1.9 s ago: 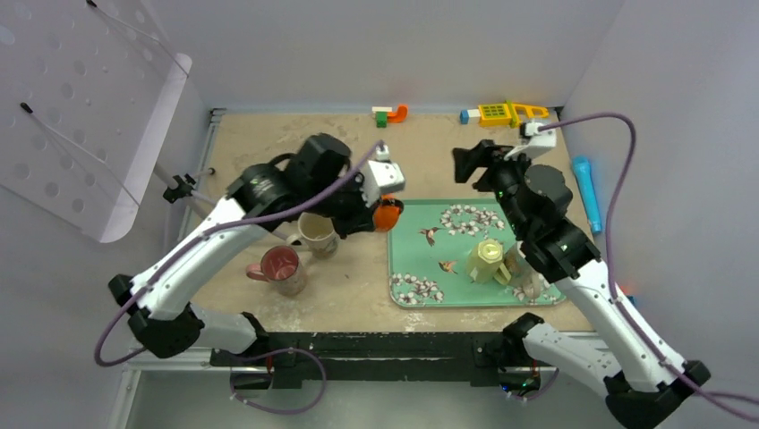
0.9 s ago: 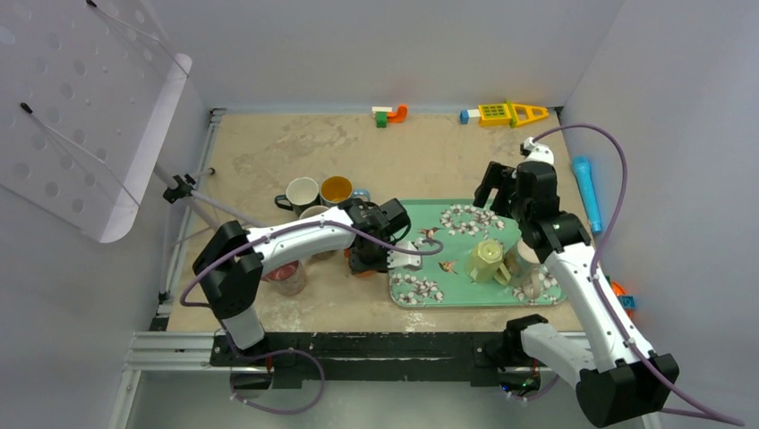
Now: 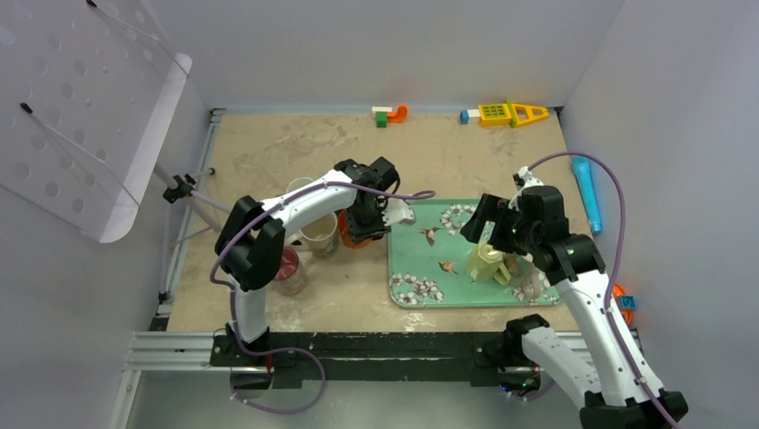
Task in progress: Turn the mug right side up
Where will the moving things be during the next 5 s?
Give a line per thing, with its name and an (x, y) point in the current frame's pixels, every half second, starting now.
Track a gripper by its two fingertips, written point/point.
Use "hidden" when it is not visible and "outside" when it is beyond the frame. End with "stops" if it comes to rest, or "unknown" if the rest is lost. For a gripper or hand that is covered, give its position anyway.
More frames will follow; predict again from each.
light green faceted mug: (487, 261) (487, 261) (458, 255) (431, 249) (430, 245) (421, 238) (415, 230) (419, 214) (429, 176) (430, 171) (409, 173)
robot's left gripper: (356, 235)/(358, 244) (357, 230)/(359, 247) (354, 239)/(356, 258) (355, 243)/(357, 262) (357, 246)/(358, 264) (355, 246)/(355, 265) (355, 247)/(355, 266) (355, 248)/(355, 267) (358, 221)/(363, 258) (379, 180)/(381, 221) (396, 193)/(396, 194)
robot's right gripper: (463, 230)/(495, 238) (472, 239)/(502, 256) (447, 234)/(474, 249) (422, 242)/(452, 240) (430, 258)/(459, 255) (414, 261)/(440, 255) (419, 254)/(441, 250) (425, 242)/(428, 241) (425, 203)/(428, 202) (409, 204)/(410, 200) (383, 207)/(384, 203)

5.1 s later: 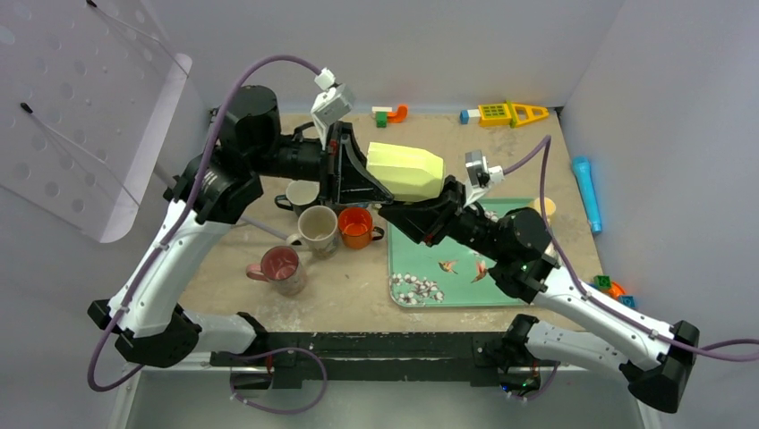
light green faceted mug: (404, 173) (338, 241) (329, 262) (333, 263) hidden hidden hidden hidden hidden (333, 263) (333, 263)
pale yellow mug: (538, 216) hidden hidden hidden hidden (505, 191) (505, 191) (501, 194) (505, 191) stops
tall teal and beige patterned mug: hidden (527, 263) (527, 263) (527, 263) (526, 261) (524, 245) stops
robot's left gripper: (394, 192)/(394, 194) (352, 240)/(353, 244) (330, 273)/(330, 277) (330, 268)/(327, 287) (328, 257)/(325, 282) (323, 253)/(320, 280) stops
robot's right gripper: (380, 208)/(383, 199) (447, 170)/(482, 176) (512, 180)/(546, 199) (533, 184)/(563, 209) (520, 199)/(546, 215) (469, 192)/(493, 196) (461, 191)/(487, 191) (457, 181)/(478, 165) (489, 193)/(496, 176) (487, 182)/(491, 167) (493, 187)/(496, 174)

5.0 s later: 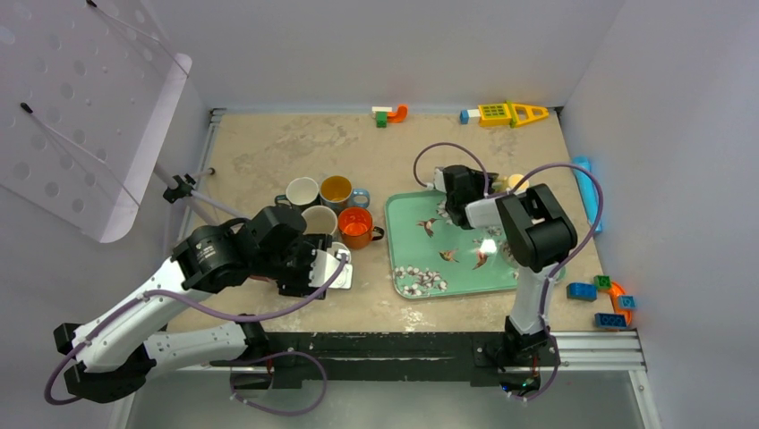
pale yellow mug: (509, 190) (506, 187) (441, 162) (385, 196) (377, 212) hidden hidden (368, 265) stops
tall teal and beige patterned mug: (524, 245) (524, 245) (524, 245) (524, 245) (524, 245) (524, 245) (524, 245) (524, 245) (524, 245) (524, 245) (507, 238)
robot's left gripper: (321, 254)/(317, 284) (321, 256)/(317, 286) (321, 222)/(328, 264) (345, 186)/(359, 235) (376, 214)/(378, 225) (378, 240)/(378, 243) (376, 274)/(376, 276) (369, 276)/(369, 278) (374, 271)/(369, 283) (377, 251)/(369, 279) (357, 242)/(355, 274)
robot's right gripper: (492, 187)/(496, 173) (502, 171)/(503, 170) (469, 137)/(470, 136) (399, 166)/(400, 166) (380, 177)/(381, 176) (435, 139)/(469, 142) (514, 158)/(546, 179) (519, 160)/(551, 181) (522, 170)/(554, 193) (535, 207)/(559, 238) (518, 208)/(537, 230)

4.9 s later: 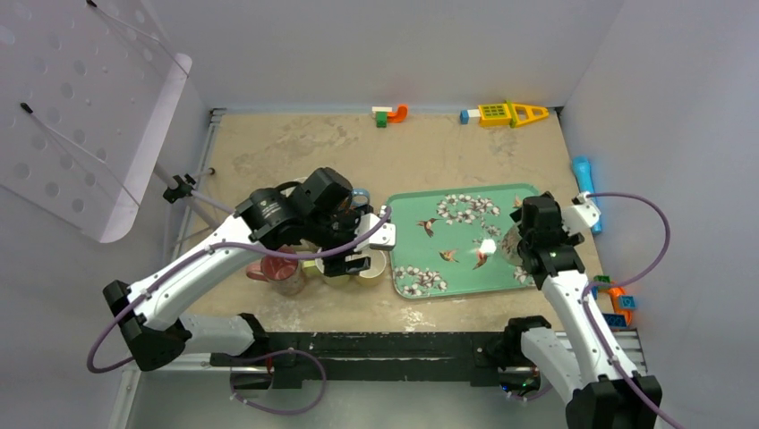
tall teal and beige patterned mug: (522, 244) (465, 219) (445, 210) (445, 210) (445, 210) (442, 211) (441, 206) (444, 229) (423, 213) (387, 156) (369, 164)
robot's left gripper: (362, 242)/(360, 273) (356, 241)/(354, 274) (356, 243)/(354, 276) (351, 243)/(349, 277) (350, 242)/(348, 277) (351, 241)/(349, 276) (345, 233)/(345, 273) (357, 213)/(356, 266) (359, 185)/(367, 235) (328, 141)/(349, 191) (356, 146)/(357, 149)
robot's right gripper: (526, 212)/(546, 237) (456, 193)/(481, 210) (462, 205)/(494, 214) (460, 208)/(494, 193) (457, 232)/(483, 212) (456, 232)/(467, 221) (459, 223)/(463, 218) (438, 216)/(441, 210) (422, 166)/(425, 164) (382, 173)/(384, 174) (360, 183)/(363, 183)

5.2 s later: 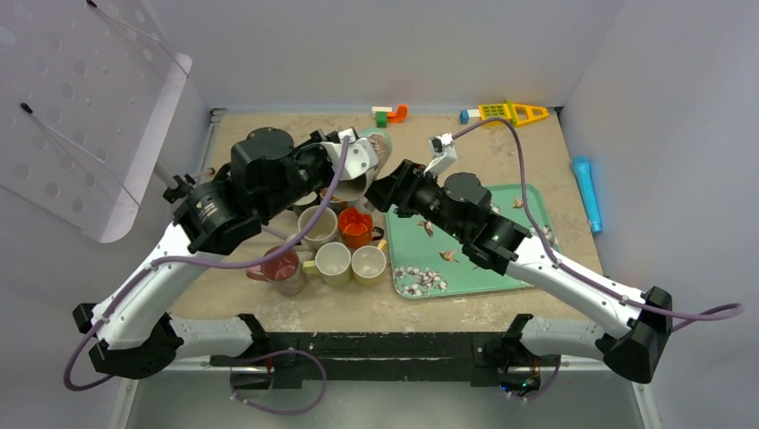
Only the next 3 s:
tall teal and beige patterned mug: (359, 165) (298, 306) (305, 316) (306, 315) (312, 307) stops
robot's left gripper: (345, 144)/(347, 148) (306, 273)/(305, 276) (313, 298)/(312, 301) (316, 292)/(315, 296) (322, 280)/(319, 290) (320, 228)/(322, 260) (255, 180)/(292, 198)
robot's right gripper: (360, 186)/(378, 188) (417, 172)/(449, 170) (408, 180)/(442, 176) (409, 181)/(443, 177) (409, 183)/(444, 178) (433, 180)/(468, 181) (481, 173)/(516, 187)

